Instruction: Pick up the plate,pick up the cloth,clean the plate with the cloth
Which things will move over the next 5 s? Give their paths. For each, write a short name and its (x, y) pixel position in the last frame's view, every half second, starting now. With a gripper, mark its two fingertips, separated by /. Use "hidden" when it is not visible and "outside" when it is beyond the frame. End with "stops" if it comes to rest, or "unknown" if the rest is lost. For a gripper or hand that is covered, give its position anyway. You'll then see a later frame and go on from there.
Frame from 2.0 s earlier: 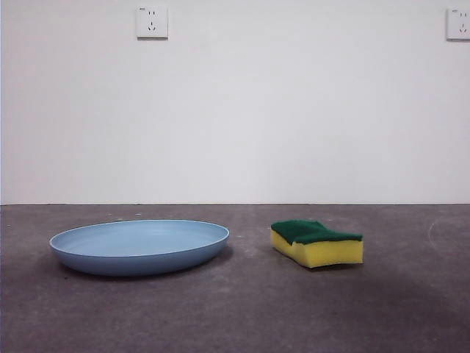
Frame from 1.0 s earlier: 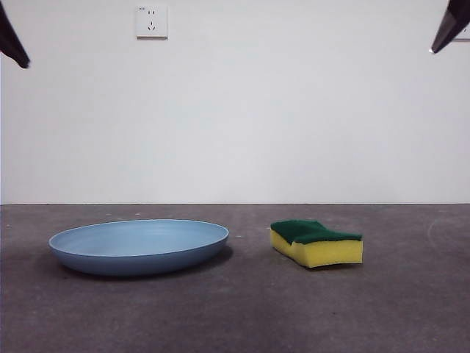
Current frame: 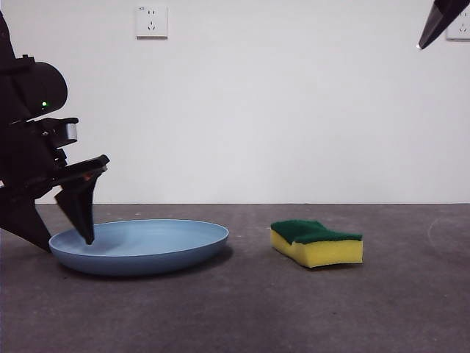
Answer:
blue plate: (139, 247) (135, 220) (125, 155) (122, 132) (136, 133) (189, 128) (222, 115) (220, 120) (211, 137) (175, 200) (163, 244)
yellow and green sponge: (316, 243) (316, 243) (316, 243) (316, 246) (288, 201) (213, 80) (211, 112) (254, 116) (264, 105) (301, 36) (323, 47)
left gripper: (90, 243)/(52, 252) (75, 214)/(69, 213) (65, 142)/(59, 141) (61, 115)/(56, 115) (74, 115)/(68, 115) (122, 105)/(116, 106) (149, 92)/(143, 93) (148, 98)/(142, 97) (143, 110)/(137, 109) (116, 172)/(110, 171) (115, 207)/(103, 207)
right gripper: (419, 48)/(469, 83) (370, 94)/(433, 120) (312, 197)/(365, 202) (299, 242)/(332, 237) (286, 196)/(300, 192) (216, 77)/(230, 77) (214, 109)/(228, 107) (254, 116)/(266, 109) (264, 102)/(280, 96) (298, 35)/(311, 29) (320, 44)/(332, 38)

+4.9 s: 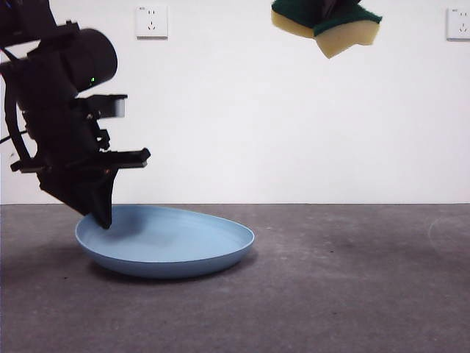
yellow and green sponge: (325, 23) (316, 109) (321, 246) (329, 244) (334, 243) stops
left gripper: (107, 228)/(102, 227) (134, 152)/(103, 156) (130, 51)/(101, 67) (113, 62)/(100, 71) (87, 55)/(84, 59) (32, 13)/(30, 18) (7, 33)/(5, 40) outside outside outside outside
right gripper: (323, 20)/(334, 13) (311, 106)/(327, 101) (310, 244)/(332, 235) (322, 158)/(338, 153) (347, 70)/(356, 70) (403, 18)/(407, 21) (428, 47)/(431, 53) stops

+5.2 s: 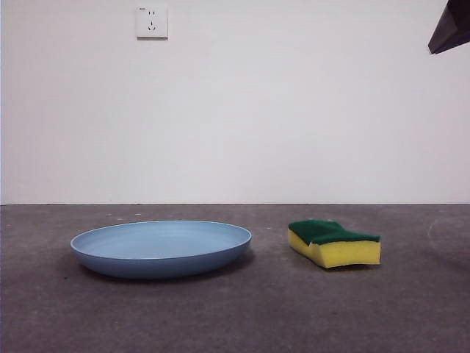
right gripper: (428, 48)/(432, 54) (428, 48)/(432, 54) (431, 47)/(434, 53) (467, 35)/(469, 41) outside outside outside outside outside outside outside

